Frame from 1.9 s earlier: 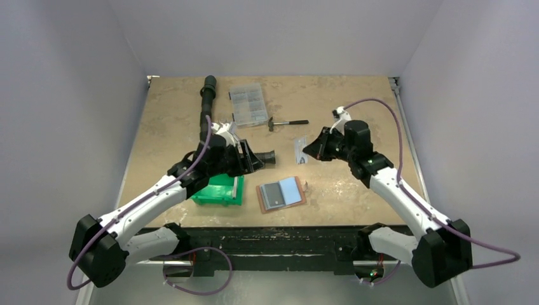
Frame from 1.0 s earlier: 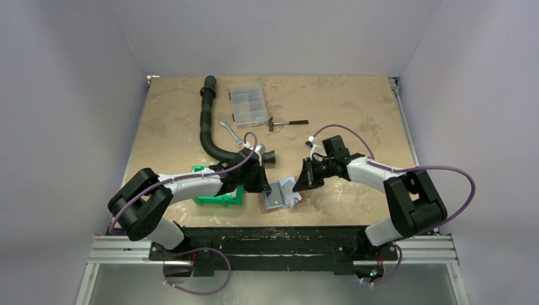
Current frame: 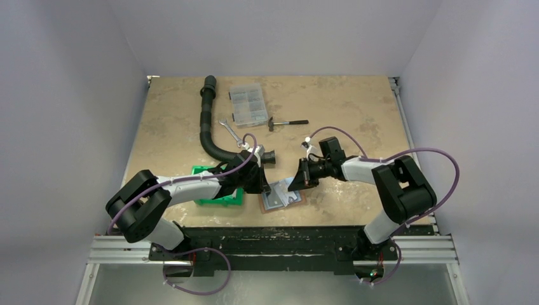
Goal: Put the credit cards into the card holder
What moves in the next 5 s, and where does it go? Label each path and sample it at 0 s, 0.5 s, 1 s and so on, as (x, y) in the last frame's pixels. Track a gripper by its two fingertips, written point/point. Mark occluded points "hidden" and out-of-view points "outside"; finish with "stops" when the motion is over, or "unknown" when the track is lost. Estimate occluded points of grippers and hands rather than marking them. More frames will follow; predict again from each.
robot's left gripper: (268, 189)/(269, 189) (268, 189)/(269, 189) (262, 190)/(268, 190) (258, 195)/(259, 195) (257, 197)/(258, 197) (263, 199)/(264, 199) stops
robot's right gripper: (289, 189)/(289, 189) (286, 188)/(286, 188) (285, 189)/(285, 189) (285, 189)/(286, 189) (282, 190)/(283, 190) (281, 189)/(281, 189) (278, 190)/(278, 190) (276, 190)/(277, 190) (277, 192)/(281, 191) (275, 194)/(283, 192) (271, 194)/(280, 191)

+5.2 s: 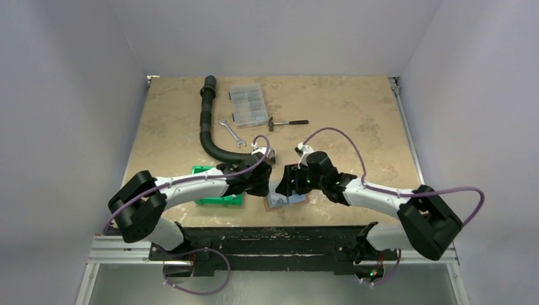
green plastic bin: (216, 186) (216, 186) (216, 186) (218, 186) (222, 187) (226, 188) (226, 188) (226, 188) (227, 189) stops
robot's left gripper: (263, 190)/(268, 191) (227, 158)/(252, 159) (221, 180)/(245, 181) (232, 185)/(252, 185) (237, 184)/(250, 183) (239, 184)/(245, 184) (237, 181)/(240, 181) (232, 183)/(253, 184) (238, 188)/(252, 189) (241, 187)/(247, 187) (242, 184)/(245, 184)

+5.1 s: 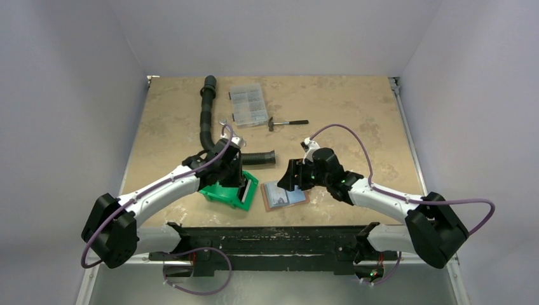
black credit card: (243, 189) (256, 189) (269, 189) (283, 201) (276, 196) (271, 201) (273, 198) (273, 195) (275, 193) stops
robot's left gripper: (242, 184)/(244, 184) (228, 146)/(229, 146) (263, 176)/(264, 176) (282, 196)/(283, 196) (275, 190)/(276, 190) (270, 196)/(271, 196) (271, 193)/(272, 193) (271, 191)/(272, 190) (272, 188)/(272, 188) (274, 189)/(275, 189) (277, 191)/(278, 190)
robot's right gripper: (278, 184)/(291, 181) (281, 184)/(295, 182) (291, 186)/(304, 185) (292, 185)/(300, 186) (295, 187)/(298, 187) (295, 187)/(298, 188) stops

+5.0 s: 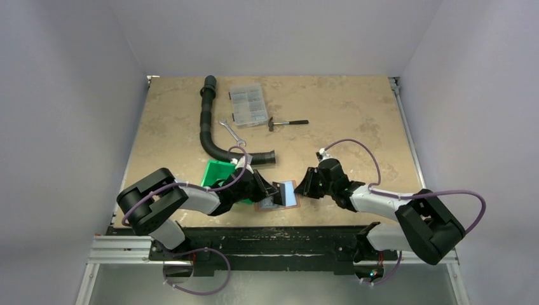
robot's left gripper: (277, 191)/(278, 190) (277, 192)/(289, 188) (272, 192)/(290, 189) (277, 192)/(293, 190) stops
robot's right gripper: (294, 191)/(297, 192) (294, 192)/(297, 192) (293, 194)/(296, 195) (295, 194)/(298, 195) (289, 194)/(293, 195) (293, 189)/(297, 190) (293, 180)/(297, 182) (279, 185)/(282, 186) (268, 174)/(280, 175) (265, 181)/(279, 179) (266, 182)/(279, 179)

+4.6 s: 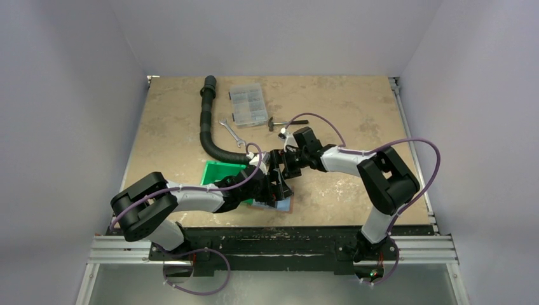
robot's left gripper: (275, 194)/(293, 193) (275, 194)/(293, 193) (272, 195)/(290, 194) (269, 193)/(288, 193) (265, 191)/(285, 192) (264, 191)/(284, 193) (266, 193)/(286, 196) (272, 196)/(291, 199) (269, 192)/(290, 196) (267, 193)/(288, 197) (278, 199)/(296, 203)
robot's right gripper: (265, 181)/(279, 179) (266, 182)/(279, 179) (268, 182)/(280, 178) (268, 182)/(281, 176) (268, 183)/(280, 177) (267, 183)/(280, 177) (267, 183)/(280, 177) (272, 178)/(288, 175) (285, 183)/(302, 181) (287, 195)/(297, 194) (284, 193)/(293, 193)

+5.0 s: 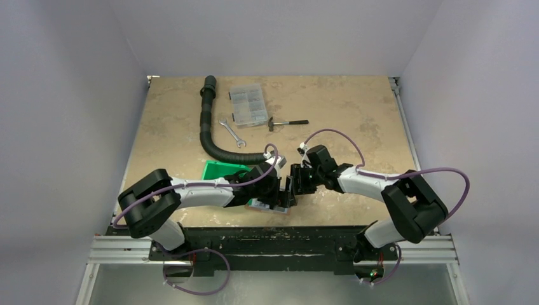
robot's left gripper: (278, 199)/(296, 203) (273, 195)/(292, 199) (270, 197)/(290, 201) (268, 196)/(289, 202) (273, 198)/(293, 204) (272, 197)/(292, 202) (280, 196)/(285, 197) (274, 199)/(275, 199) stops

